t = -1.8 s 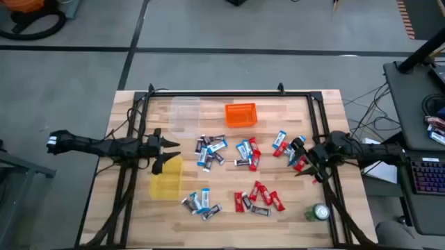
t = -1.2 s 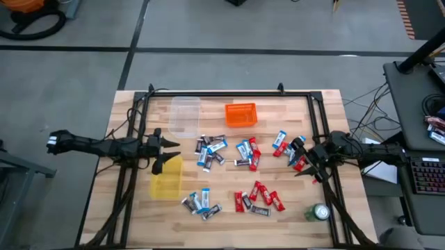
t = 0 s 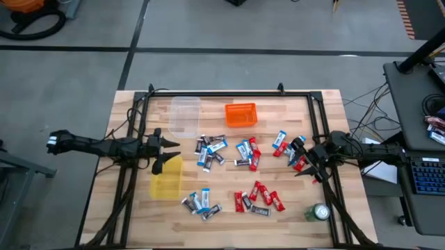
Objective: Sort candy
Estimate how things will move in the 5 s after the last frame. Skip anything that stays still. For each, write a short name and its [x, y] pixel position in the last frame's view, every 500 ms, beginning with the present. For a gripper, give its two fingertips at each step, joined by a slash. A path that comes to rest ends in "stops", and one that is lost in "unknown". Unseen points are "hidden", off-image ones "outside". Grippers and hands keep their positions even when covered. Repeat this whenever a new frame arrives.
robot's left gripper: [180, 146]/[180, 153] [180, 146]/[180, 153] [180, 146]/[180, 153] [175, 137]/[174, 143] [174, 137]/[172, 143] [182, 141]/[182, 146] [184, 138]/[184, 144] stops
robot's right gripper: [293, 176]/[287, 168] [293, 176]/[287, 168] [293, 176]/[287, 168] [296, 169]/[290, 160] [279, 141]/[280, 136] [272, 143]/[277, 141] [264, 147]/[269, 145] [253, 156]/[260, 154] [252, 161]/[259, 158] [254, 161]/[256, 160] [254, 157]/[255, 157]

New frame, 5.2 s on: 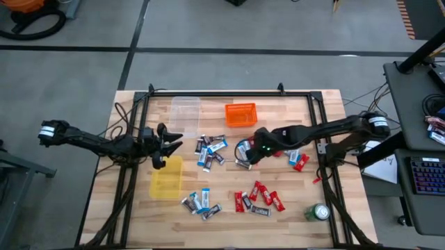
red candy bar: [252, 147] [248, 122] hidden hidden hidden [241, 116] stops
blue candy bar: [218, 146] [218, 146] [218, 146] [218, 146] [218, 146] [218, 146] [218, 146] [218, 146] [219, 146] [221, 145] [204, 153]
robot's left gripper: [183, 137]/[183, 143] [184, 137]/[184, 143] [185, 138]/[185, 144] [188, 141]/[188, 146] [201, 147]/[202, 153] [212, 148]/[214, 156] [219, 144]/[222, 154] [218, 142]/[221, 150] [218, 146]/[219, 149] [221, 147]/[221, 147] [220, 152]/[220, 152]
robot's right gripper: [253, 151]/[254, 151] [245, 120]/[245, 119] [245, 109]/[247, 107] [239, 114]/[244, 110] [243, 137]/[246, 132] [251, 152]/[254, 146] stops

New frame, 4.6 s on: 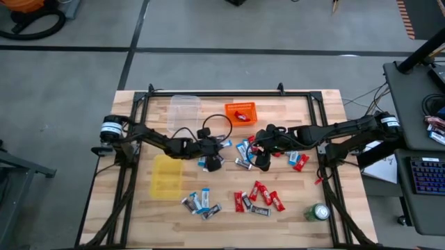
blue candy bar: [222, 145] [200, 155] [178, 165] [166, 168] [168, 172] hidden hidden hidden hidden hidden hidden
robot's left gripper: [224, 147]/[224, 147] [214, 157]/[214, 157] [170, 173]/[170, 173] [164, 167]/[165, 168] [166, 167]/[167, 171] [191, 171]/[190, 176] [195, 156]/[196, 161] stops
robot's right gripper: [251, 153]/[253, 147] [251, 153]/[253, 147] [251, 153]/[253, 147] [250, 153]/[253, 147] [250, 152]/[253, 147] [251, 152]/[256, 149] [270, 153]/[275, 150] [270, 156]/[275, 153] [263, 159]/[267, 157] [254, 170]/[257, 167] [259, 184]/[262, 179]

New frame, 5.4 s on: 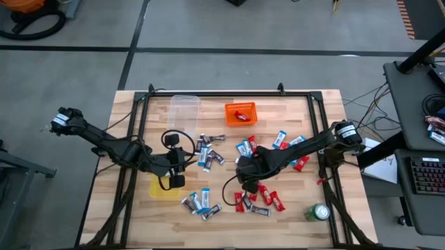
dark brown candy bar: [243, 164] hidden hidden hidden [218, 177] [207, 176] hidden hidden hidden [186, 123] [186, 123]
robot's left gripper: [196, 156]/[196, 161] [195, 157]/[196, 162] [195, 158]/[196, 162] [200, 162]/[201, 166] [200, 167]/[200, 174] [208, 171]/[207, 181] [210, 174]/[210, 175] [183, 122]/[184, 122] [186, 117]/[187, 117] [184, 114]/[185, 117] [187, 121]/[188, 124]
robot's right gripper: [249, 173]/[251, 168] [244, 170]/[246, 165] [246, 169]/[247, 165] [246, 172]/[246, 172] [221, 182]/[221, 182] [214, 179]/[214, 179] [214, 176]/[214, 172] [224, 147]/[228, 140] [224, 149]/[228, 142] [226, 150]/[229, 143] [235, 158]/[238, 151]

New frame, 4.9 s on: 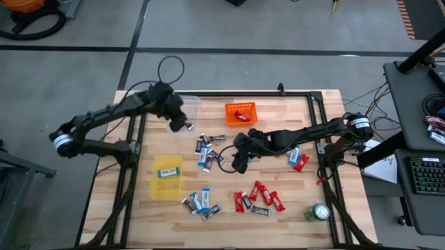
red candy bar: hidden hidden hidden hidden [254, 136] [253, 119] hidden hidden hidden [250, 115] [250, 115]
robot's left gripper: [186, 117]/[187, 120] [197, 142]/[197, 145] [201, 151]/[201, 154] [205, 150]/[206, 154] [207, 150]/[207, 153] [206, 150]/[207, 153] [206, 150]/[207, 154] [206, 150]/[207, 154] [206, 151]/[207, 155] [208, 155]/[211, 161] [203, 153]/[207, 158]
robot's right gripper: [233, 156]/[237, 149] [257, 157]/[262, 151] [253, 145]/[259, 140] [252, 148]/[256, 144] [256, 144]/[256, 144] [252, 118]/[252, 118] [250, 110]/[250, 110] [246, 111]/[250, 109] [242, 120]/[246, 115] [242, 141]/[246, 133] [241, 143]/[245, 136]

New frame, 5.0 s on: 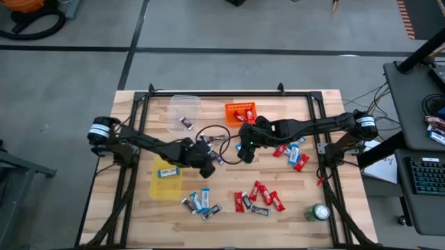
robot's left gripper: [203, 153]/[207, 158] [201, 152]/[205, 157] [204, 155]/[204, 155] [200, 172]/[200, 172] [165, 171]/[165, 171] [164, 166]/[164, 168] [165, 165]/[165, 170] [193, 177]/[192, 181] [198, 175]/[197, 178] stops
robot's right gripper: [241, 143]/[245, 136] [242, 144]/[246, 136] [242, 144]/[246, 136] [244, 145]/[248, 137] [242, 145]/[246, 137] [242, 145]/[246, 138] [242, 146]/[246, 139] [254, 160]/[259, 154] [277, 166]/[283, 160] [276, 189]/[282, 184] [278, 206]/[285, 200]

